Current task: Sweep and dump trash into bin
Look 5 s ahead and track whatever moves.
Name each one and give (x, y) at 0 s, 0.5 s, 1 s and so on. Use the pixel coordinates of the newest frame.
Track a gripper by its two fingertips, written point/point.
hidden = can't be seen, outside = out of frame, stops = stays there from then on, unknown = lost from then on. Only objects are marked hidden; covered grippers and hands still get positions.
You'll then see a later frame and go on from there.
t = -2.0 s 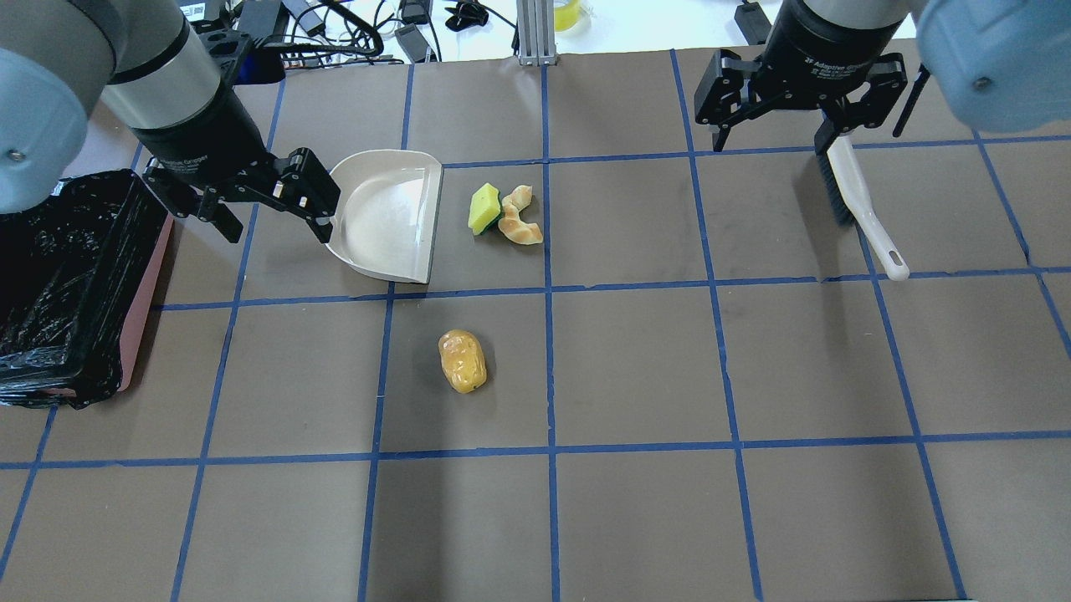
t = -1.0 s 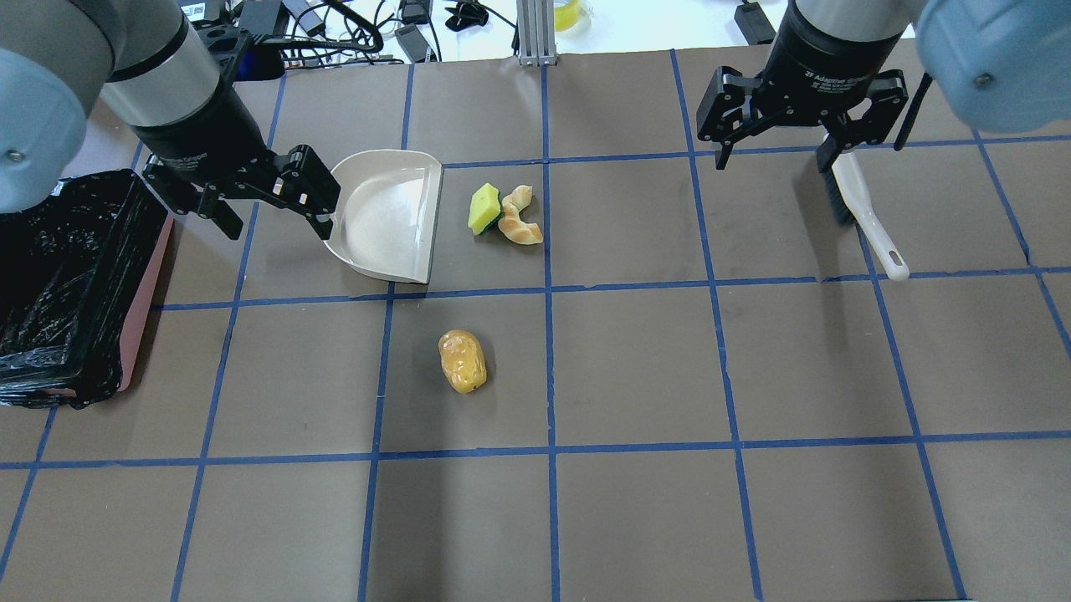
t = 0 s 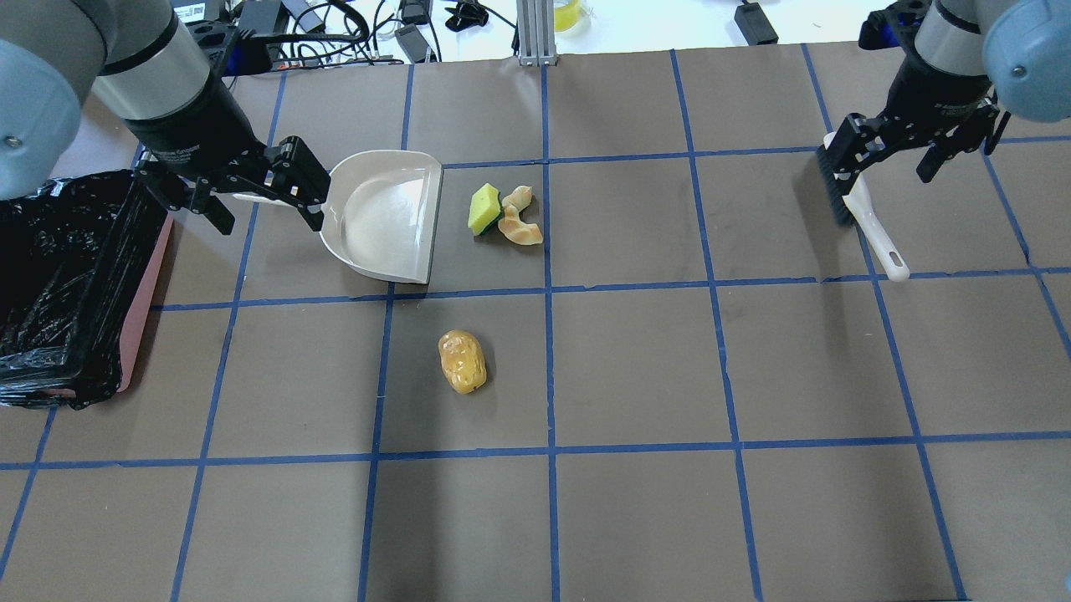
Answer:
white hand brush with black bristles: (859, 201) (859, 201) (859, 201) (859, 201) (859, 201) (859, 201) (855, 194) (844, 176) (764, 175) (681, 192) (623, 219)
robot's left gripper: (236, 230)/(318, 226) (191, 179)/(269, 153) (191, 196)/(250, 142) (183, 202)/(229, 144) (217, 170)/(239, 114) (258, 204)/(270, 155) (276, 229)/(287, 183) (279, 225)/(288, 178) (279, 229)/(291, 185) (287, 218)/(291, 202) (280, 199)/(284, 182)
robot's right gripper: (842, 189)/(918, 178) (866, 220)/(931, 211) (856, 254)/(916, 246) (861, 269)/(911, 264) (864, 260)/(913, 255) (872, 256)/(898, 253) (876, 255)/(894, 253) (872, 233)/(891, 230) (778, 228)/(798, 226) (634, 262)/(653, 264) (567, 287)/(585, 292)

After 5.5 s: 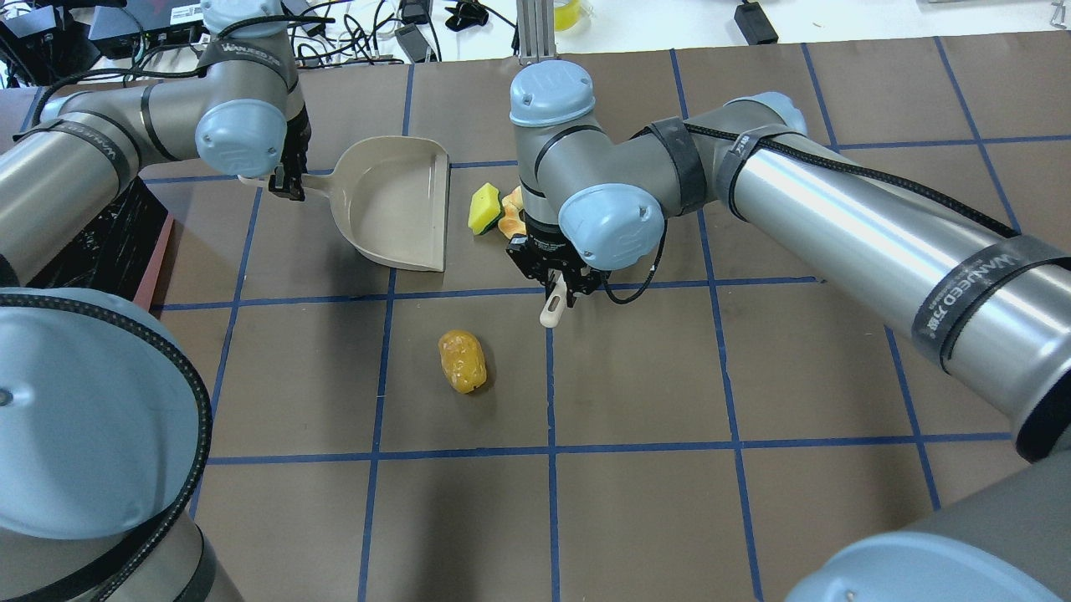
beige dustpan: (373, 199) (381, 202) (388, 205) (390, 206) (390, 206) (390, 206) (387, 206) (370, 221) (357, 276) (354, 331) (350, 360)
white hand brush with black bristles: (566, 246) (543, 244) (521, 241) (474, 219) (460, 204) (481, 192) (547, 193) (599, 235) (608, 320) (566, 374) (505, 401)
yellow and green sponge: (484, 207) (478, 207) (473, 206) (414, 201) (394, 201) (394, 200) (391, 198) (373, 213) (360, 265) (357, 318) (353, 347)
toy croissant: (519, 216) hidden hidden (445, 192) (420, 184) (420, 184) (418, 183) (401, 198) (390, 250) (387, 302) (383, 328)
robot's left gripper: (298, 201)/(301, 184) (314, 213)/(316, 197) (317, 214)/(319, 198) (318, 214)/(320, 198) (319, 214)/(321, 197) (320, 214)/(322, 198) (318, 207)/(320, 190) (289, 221)/(294, 203) (274, 280)/(279, 260) (267, 340)/(272, 319) (263, 368)/(268, 347)
robot's right gripper: (554, 298)/(571, 303) (545, 300)/(562, 305) (508, 300)/(525, 304) (455, 273)/(472, 275) (441, 261)/(458, 262) (467, 252)/(485, 253) (541, 252)/(561, 253) (583, 303)/(604, 306) (588, 380)/(609, 386) (541, 430)/(561, 437) (475, 449)/(493, 457)

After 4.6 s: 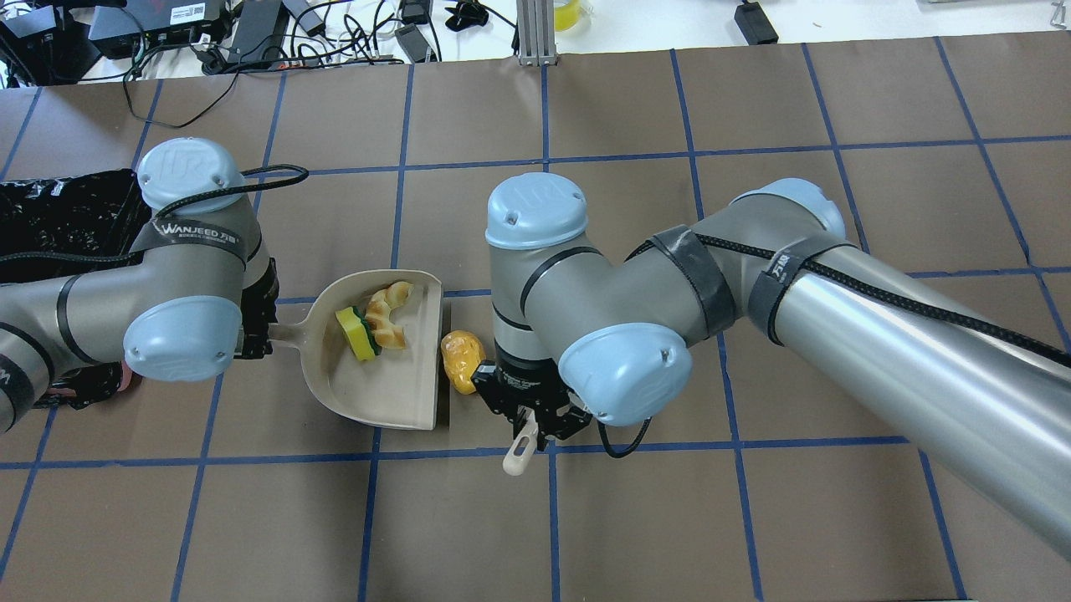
beige dustpan: (353, 346) (351, 361) (351, 361) (351, 359) (351, 357) (351, 356) (352, 355) (364, 342) (353, 277) (264, 240) (158, 209)
white hand brush with black bristles: (551, 388) (497, 399) (466, 387) (427, 363) (413, 344) (422, 338) (447, 333) (546, 275) (697, 193) (771, 186) (829, 195)
yellow and green sponge: (356, 333) (353, 348) (352, 348) (344, 346) (339, 346) (341, 347) (344, 347) (353, 335) (346, 273) (259, 238) (156, 208)
toy croissant: (387, 316) (383, 329) (382, 330) (373, 328) (367, 327) (369, 326) (372, 325) (381, 313) (372, 250) (286, 214) (185, 183)
yellow-brown toy potato: (464, 361) hidden hidden (401, 329) (393, 323) (397, 323) (404, 323) (416, 312) (408, 243) (320, 205) (216, 174)
robot's left gripper: (266, 352)/(271, 331) (264, 371)/(268, 349) (267, 371)/(271, 350) (267, 368)/(271, 347) (268, 367)/(272, 346) (270, 367)/(274, 345) (269, 364)/(274, 343) (277, 353)/(281, 331) (269, 298)/(272, 276) (210, 235)/(213, 213) (72, 216)/(77, 193)
robot's right gripper: (524, 436)/(544, 444) (463, 448)/(481, 457) (440, 441)/(458, 447) (399, 416)/(419, 420) (386, 398)/(406, 402) (415, 396)/(434, 397) (443, 392)/(462, 391) (537, 336)/(557, 334) (703, 252)/(724, 250) (821, 235)/(841, 234) (854, 250)/(873, 249)

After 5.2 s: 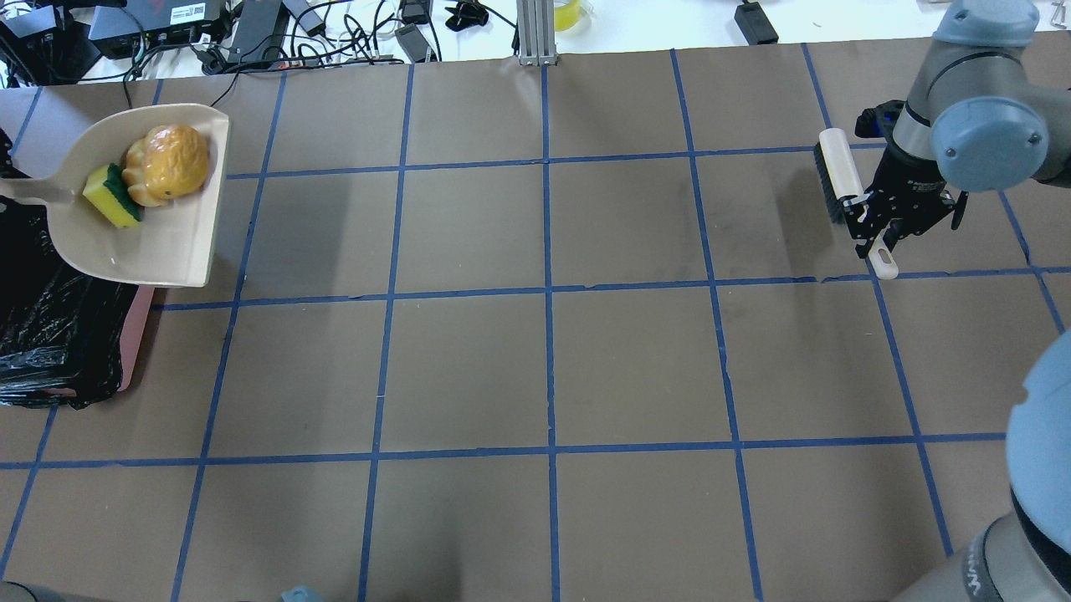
beige dustpan: (114, 196) (38, 207) (4, 215) (3, 210) (7, 173) (7, 139) (4, 104) (21, 90) (44, 81) (96, 75) (181, 87)
white hand brush with black bristles: (853, 199) (859, 205) (859, 210) (857, 220) stops
yellow and green sponge: (112, 196) (30, 203) hidden hidden hidden hidden (28, 263) (29, 271) (30, 281) stops
toy croissant: (142, 171) (62, 180) (10, 186) hidden (8, 187) (4, 186) (65, 245) (79, 263) (80, 271) stops
yellow-brown toy potato: (172, 161) (93, 173) (36, 183) (9, 183) (29, 254) (67, 323) stops
robot's left gripper: (22, 213)/(29, 190) outside outside outside outside outside outside outside outside outside (81, 45)/(91, 23)
robot's right gripper: (862, 254)/(881, 253) (869, 260)/(887, 259) (868, 265)/(887, 264) (865, 266)/(899, 264) (859, 247)/(925, 243) (885, 143)/(964, 139) (835, 104)/(932, 105) (766, 127)/(863, 131) (751, 139)/(846, 145) (748, 120)/(842, 126) (745, 117)/(838, 123)

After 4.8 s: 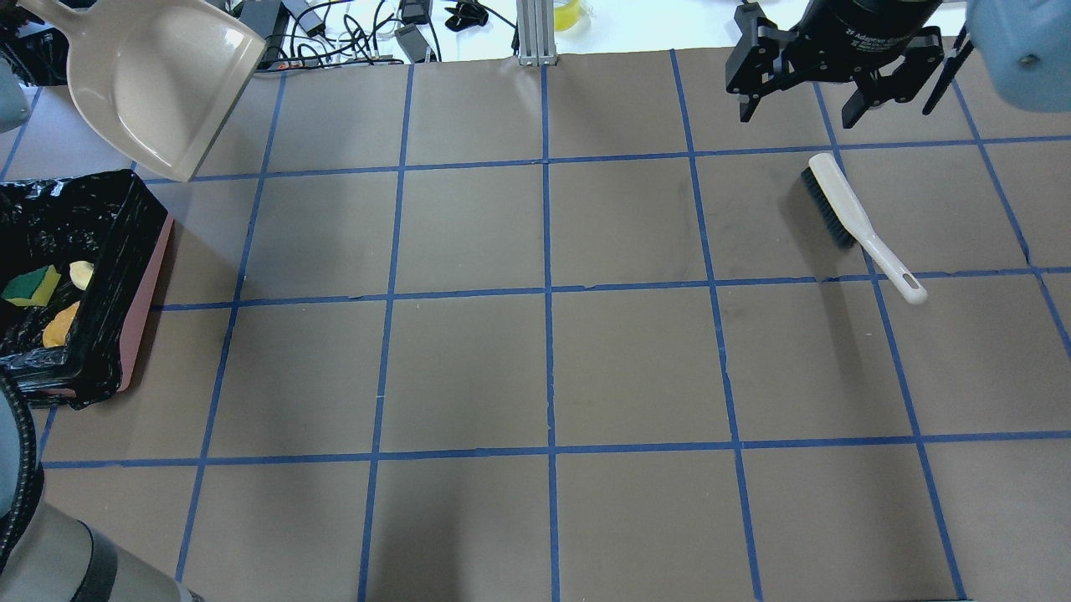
beige dustpan: (141, 74) (236, 106) (289, 132) (337, 156) (369, 177) (371, 191) (370, 200) (368, 205) (368, 206) (363, 208) (355, 212)
robot's left gripper: (43, 21)/outside (144, 83)/(153, 62) (235, 144)/(240, 125) (288, 176)/(290, 158) (299, 189)/(301, 172) (298, 195)/(302, 179) (297, 207)/(302, 190) (293, 207)/(299, 191) (294, 208)/(299, 192) (291, 207)/(296, 191) (278, 209)/(284, 193)

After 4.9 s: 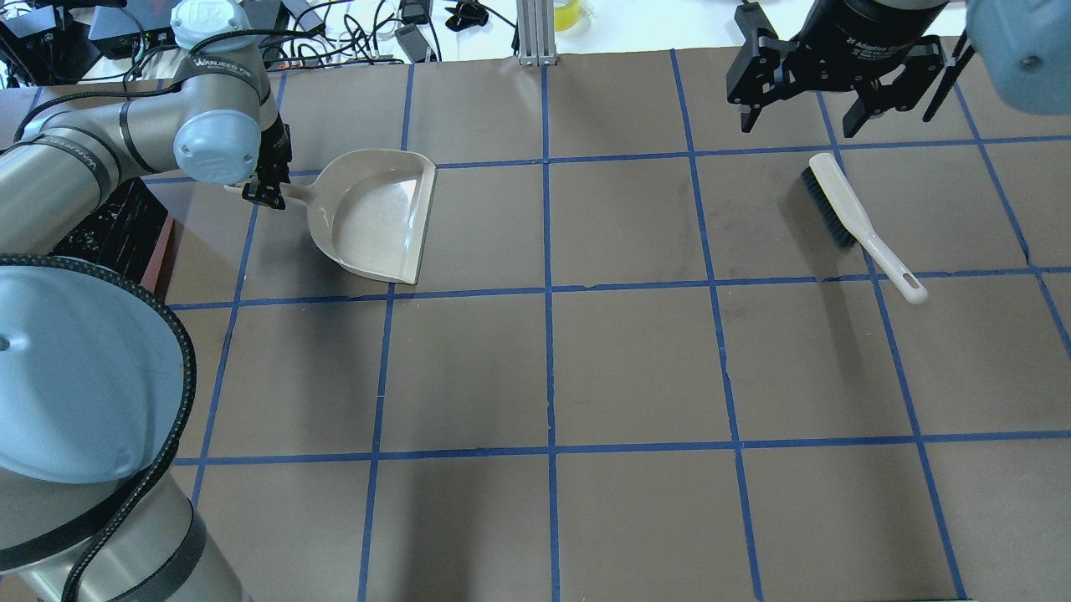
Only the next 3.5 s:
robot's left gripper: (279, 209)/(284, 193) (269, 212)/(276, 192) (249, 201)/(269, 160) (188, 128)/(242, 90) (173, 110)/(247, 80) (244, 154)/(315, 123) (238, 169)/(316, 155) (213, 192)/(296, 189)

